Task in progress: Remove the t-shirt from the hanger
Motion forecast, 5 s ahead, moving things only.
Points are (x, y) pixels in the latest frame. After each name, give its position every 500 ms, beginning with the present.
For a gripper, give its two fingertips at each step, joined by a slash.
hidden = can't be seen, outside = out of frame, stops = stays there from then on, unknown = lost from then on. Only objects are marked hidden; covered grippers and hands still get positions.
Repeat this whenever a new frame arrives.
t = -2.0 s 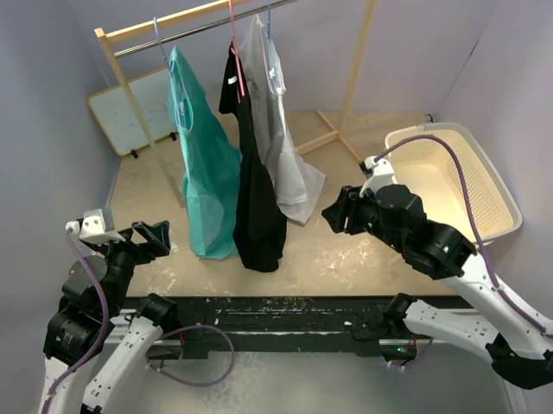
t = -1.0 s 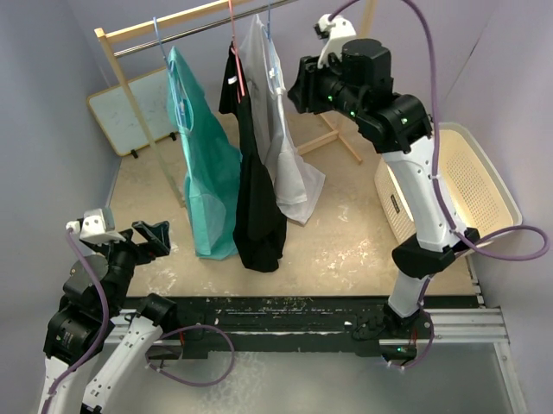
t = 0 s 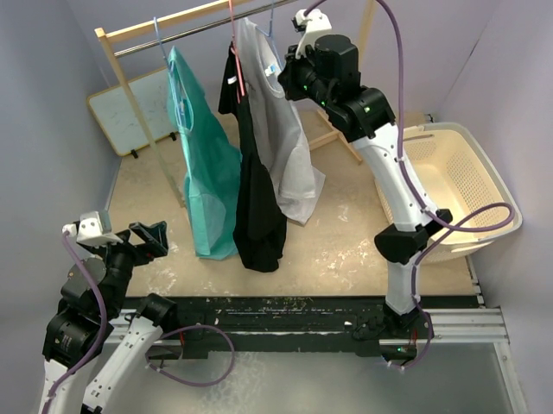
white t-shirt: (282, 134) (300, 119) (331, 181) (341, 249) (344, 257) (347, 260) (347, 259) (313, 241) (309, 235) (303, 236) (289, 248)
blue wire hanger: (270, 60) (306, 48) (327, 123) (329, 197) (317, 203) (324, 204) (322, 203) (285, 187) (270, 183) (272, 171) (258, 159)
black printed t-shirt: (254, 177) (255, 177) (256, 177) (255, 177) (253, 175) (252, 173) (244, 171) (243, 170) (243, 170) (243, 169) (251, 168)
robot's left gripper: (129, 227)/(162, 220) (121, 226)/(152, 222) (193, 163)/(217, 182) (237, 127)/(249, 162) (295, 152)/(300, 190) (307, 175)/(308, 185) (300, 188)/(300, 188) (261, 178)/(261, 178) (238, 179)/(238, 179) (228, 177)/(228, 177) (222, 172)/(222, 172)
robot's right gripper: (282, 76)/(282, 76) (315, 55)/(315, 55) (349, 135)/(349, 135) (359, 215)/(359, 215) (344, 217)/(344, 217) (353, 221)/(353, 221) (361, 220)/(367, 213) (381, 231)/(386, 226) (400, 213)/(400, 213) (396, 210)/(396, 210) (378, 220)/(394, 214)

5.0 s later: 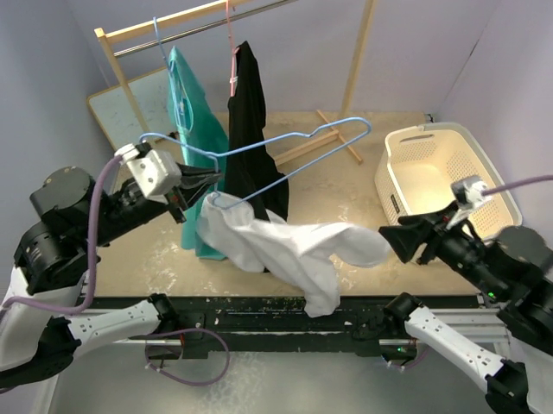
white t-shirt: (288, 248) (270, 270) stops
blue wire hanger: (257, 159) (287, 177) (292, 194) (292, 197) (291, 200) (287, 201) (289, 197) (325, 176) (426, 140) (446, 139) (365, 69)
black printed t-shirt: (251, 168) (253, 168) (253, 168) (253, 168) (253, 168) (253, 168) (253, 168) (257, 166) (271, 149) (258, 155) (258, 161)
pink wire hanger: (236, 79) (238, 79) (238, 79) (238, 79) (238, 79) (238, 79) (238, 79) (242, 79) (261, 76) (244, 79) (244, 79)
robot's left gripper: (225, 170)/(225, 170) (252, 179)/(252, 179) (257, 196)/(257, 196) (259, 197)/(259, 197) (262, 195)/(262, 195) (260, 194)/(260, 194) (258, 188)/(258, 188) (223, 165)/(244, 195) (161, 195)/(186, 215) (179, 210)/(201, 224) (163, 227)/(183, 240)
robot's right gripper: (380, 222)/(396, 214) (410, 247)/(419, 224) (340, 167)/(351, 150) (318, 177)/(329, 162) (327, 186)/(327, 185) (325, 194)/(325, 194) (321, 199)/(321, 199) (349, 180)/(349, 180) (443, 163)/(443, 163) (470, 176)/(470, 176) (351, 68)/(351, 68)

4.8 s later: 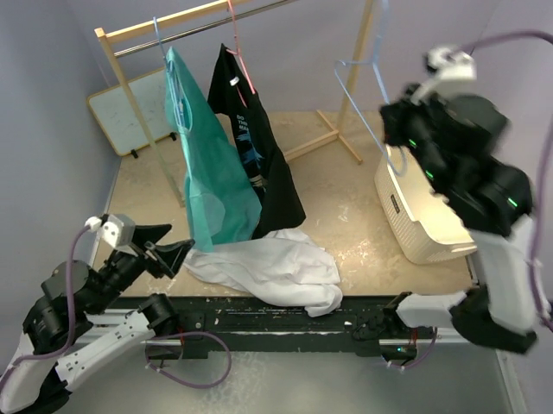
white t-shirt: (270, 270) (270, 270) (270, 270) (270, 270) (270, 270) (270, 270) (258, 272) (329, 204) (396, 138) (428, 160) (446, 178)
blue wire hanger: (372, 86) (352, 35) (332, 36) (331, 39) (331, 41) (329, 41) (335, 41) (335, 41) (334, 41) stops
robot's left gripper: (172, 223)/(193, 237) (163, 229)/(183, 240) (168, 229)/(188, 240) stops
robot's right gripper: (383, 103)/(383, 103) (360, 38)/(360, 38) (341, 48)/(341, 48) (334, 119)/(367, 112) (294, 251)/(309, 242) (278, 273)/(301, 259) (231, 281)/(251, 266) (287, 248)/(288, 247) (410, 117)/(410, 117) (460, 135)/(461, 135) (481, 158)/(481, 159)

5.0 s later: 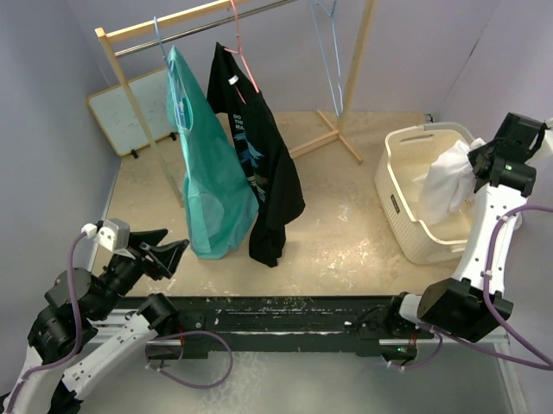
white t-shirt: (448, 179) (443, 196) (442, 208) stops
black printed t-shirt: (260, 155) (260, 155) (260, 155) (260, 155) (258, 158) (259, 156) (263, 151) (269, 145) (283, 153) (311, 208) (318, 249)
pink wire hanger: (245, 79) (245, 79) (245, 79) (245, 79) (243, 79) (244, 79) (251, 76) (260, 68) (276, 77) (297, 154) (301, 205)
robot's left gripper: (168, 228)/(187, 237) (166, 228)/(186, 237) (166, 227)/(186, 236) (165, 227)/(185, 236) (164, 226)/(185, 235) (164, 226)/(185, 235) (164, 226)/(186, 235) (165, 225)/(188, 234) (165, 225)/(193, 238) (198, 189)/(222, 218) (262, 177)/(276, 210)
robot's right gripper: (481, 159)/(481, 159) (450, 127)/(464, 147) (321, 70)/(330, 67) (264, 104)/(281, 99) (274, 103)/(292, 97) (250, 118)/(267, 110) (270, 107)/(270, 107) (275, 94)/(275, 94) (299, 93)/(299, 93) (334, 187)/(334, 187) (354, 246)/(354, 246)

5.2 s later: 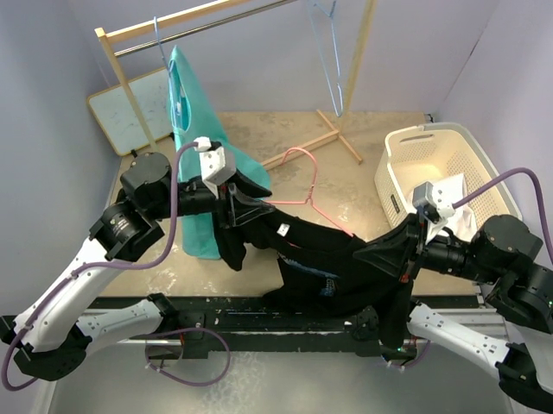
black printed t-shirt: (321, 266) (306, 267) (264, 249) (260, 249) (249, 252) (231, 266) (221, 275) (233, 267) (254, 246) (276, 239) (283, 254)
pink wire hanger: (302, 222) (300, 220) (250, 210) (231, 219) (214, 217) (243, 218) (276, 221) (299, 221) (342, 206) (357, 200) (330, 211)
robot's left gripper: (272, 193)/(274, 203) (264, 213)/(264, 213) (217, 210)/(217, 210) (190, 223)/(190, 223) (166, 230)/(166, 230) (202, 213)/(202, 213) (244, 217)/(244, 217) (255, 209)/(255, 209) (301, 180)/(301, 181) (238, 154)/(261, 182) (170, 196)/(194, 218)
robot's right gripper: (352, 248)/(352, 248) (348, 252)/(357, 231) (362, 242)/(364, 239) (400, 206)/(400, 206) (391, 208)/(391, 208) (371, 216)/(383, 208) (337, 223)/(347, 203) (338, 224)/(338, 224) (377, 217)/(377, 217) (388, 218)/(388, 218) (350, 226)/(350, 226)

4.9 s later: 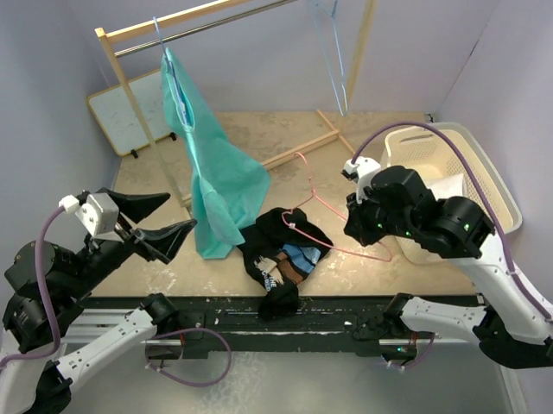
black printed t-shirt: (283, 254) (283, 254) (283, 254) (283, 254) (283, 254) (283, 254) (283, 254) (282, 254) (284, 247) (330, 206) (412, 140)
pink wire hanger: (327, 220) (348, 154) (343, 66) (325, 41) (302, 40) (308, 48) (298, 53) (301, 53) (303, 53) (311, 53) (310, 53)
robot's left gripper: (171, 192)/(195, 215) (172, 222)/(193, 236) (165, 232)/(184, 241) (167, 233)/(185, 241) (163, 233)/(181, 241) (160, 232)/(182, 242) stops
robot's right gripper: (347, 227)/(347, 227) (361, 172)/(361, 172) (334, 85)/(334, 85) (336, 58)/(336, 58) (308, 63)/(308, 63) (316, 136)/(343, 130) (290, 256)/(314, 244) (266, 280)/(288, 264) (275, 267)/(276, 267) (361, 176)/(362, 176) (448, 117)/(449, 118)

